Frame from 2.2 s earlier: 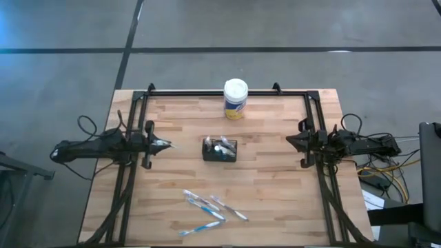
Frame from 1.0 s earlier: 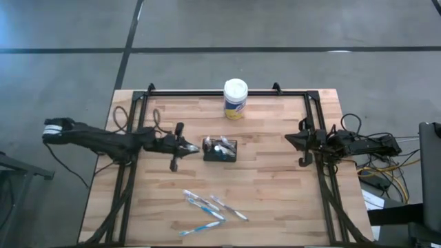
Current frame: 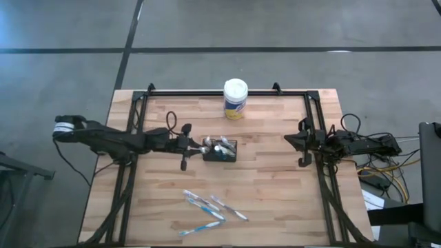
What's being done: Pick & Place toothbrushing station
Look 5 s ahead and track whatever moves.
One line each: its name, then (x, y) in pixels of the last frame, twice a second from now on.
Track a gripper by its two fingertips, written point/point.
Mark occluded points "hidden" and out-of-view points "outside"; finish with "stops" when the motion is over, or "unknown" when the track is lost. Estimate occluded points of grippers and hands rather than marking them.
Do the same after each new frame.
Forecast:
robot's left gripper: (207, 147)/(207, 148) (211, 150)/(211, 152) (211, 148)/(210, 155) (203, 144)/(200, 158) (170, 144)/(170, 145) stops
robot's right gripper: (284, 137)/(284, 137) (284, 137)/(284, 137) (284, 137)/(284, 137) (284, 137)/(284, 137) (283, 139)/(283, 138) (286, 144)/(286, 144) (270, 141)/(270, 141) (245, 175)/(245, 170) (228, 203)/(231, 191) (229, 214)/(233, 203) (231, 213)/(235, 202)

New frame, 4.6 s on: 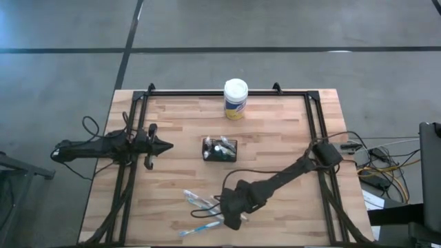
white and gray toothbrush: (229, 208) (229, 208) (229, 205) (227, 192) (222, 173) (217, 167) (208, 157) (206, 151) (207, 152) (204, 153) (203, 154)
robot's left gripper: (173, 146)/(173, 146) (173, 146)/(173, 146) (173, 146)/(173, 146) (173, 146)/(173, 146) (173, 152)/(173, 153) (185, 152)/(181, 162) (194, 154)/(190, 165) (200, 147)/(198, 157) (198, 147)/(196, 157) (197, 140)/(196, 151) (200, 146)/(199, 152)
robot's right gripper: (229, 213)/(233, 202) (231, 213)/(235, 202) (234, 208)/(236, 201) (234, 192)/(234, 192) (228, 174)/(228, 174) (221, 164)/(221, 164) (210, 156)/(210, 156) (208, 153)/(208, 153) stops

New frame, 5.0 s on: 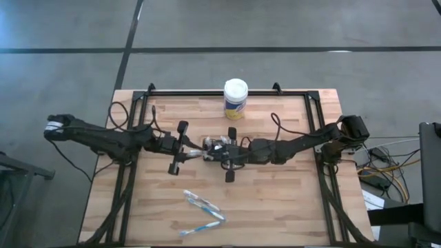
white and gray toothbrush: (203, 154) (201, 154) (169, 143) (158, 140) (163, 142) (161, 138) (179, 131) (198, 134) (205, 138) (209, 141) (209, 145)
robot's left gripper: (200, 146)/(199, 152) (196, 149)/(196, 150) (170, 142)/(170, 143) (159, 137)/(159, 138) (164, 140)/(164, 141) (163, 136)/(163, 137) (184, 128)/(184, 130) (199, 129)/(199, 130) (206, 132)/(206, 133) (210, 136)/(210, 137) (211, 139)/(211, 140)
robot's right gripper: (207, 153)/(207, 153) (208, 155)/(209, 152) (231, 148)/(231, 144) (275, 142)/(275, 142) (285, 140)/(285, 139) stops

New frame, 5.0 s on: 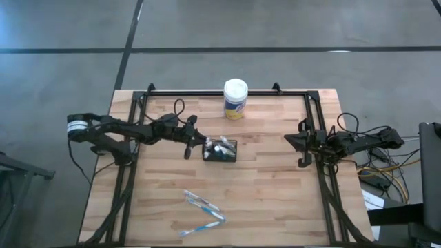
robot's left gripper: (211, 139)/(211, 140) (211, 137)/(210, 143) (205, 129)/(204, 140) (177, 124)/(176, 136) (165, 135)/(164, 135) (171, 138)/(171, 139) (172, 139)/(172, 139) stops
robot's right gripper: (284, 137)/(284, 136) (284, 136)/(284, 136) (284, 137)/(284, 136) (284, 137)/(284, 137) (283, 136)/(283, 136) (253, 150)/(253, 150) (222, 186)/(222, 186) (209, 203)/(209, 200) (202, 204)/(205, 197) (207, 202)/(210, 195) (214, 204)/(215, 198)

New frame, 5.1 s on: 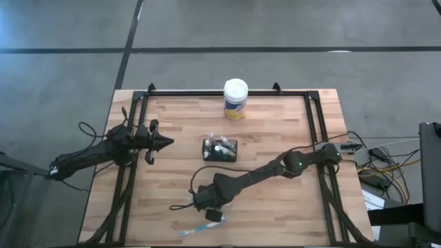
white and purple toothbrush: (209, 201) (207, 197) (220, 184) (232, 172) (262, 160) (282, 151) (290, 146) (294, 143) (297, 140) (281, 137) (260, 134)
robot's left gripper: (173, 141)/(173, 142) (173, 141)/(173, 142) (173, 141)/(173, 142) (173, 141)/(173, 142) (173, 139)/(173, 140) (172, 133)/(172, 133) stops
robot's right gripper: (215, 203)/(216, 198) (215, 197)/(215, 196) (212, 190)/(212, 189) (234, 175)/(234, 175) (261, 160)/(261, 159) (277, 152)/(277, 151) (288, 147)/(288, 146) (288, 146)/(288, 145) (292, 142)/(292, 142) (291, 138)/(291, 137) (254, 133)/(254, 132)

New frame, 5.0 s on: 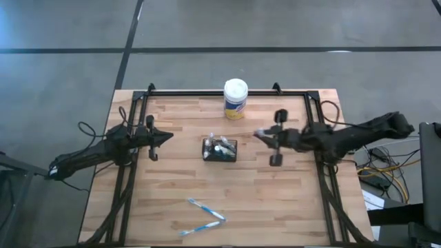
white and purple toothbrush: (260, 134) (242, 133) (233, 134) (232, 136) (231, 139) (229, 139) (225, 141) stops
robot's right gripper: (254, 133)/(254, 132) (237, 130)/(237, 130) (231, 133)/(231, 132) (231, 135)/(231, 135) (229, 138)/(229, 138) (229, 139)/(229, 138) (229, 141)/(229, 137) (227, 141)/(228, 133) (226, 135)/(227, 127) (212, 134)/(215, 123) (211, 133)/(214, 123)

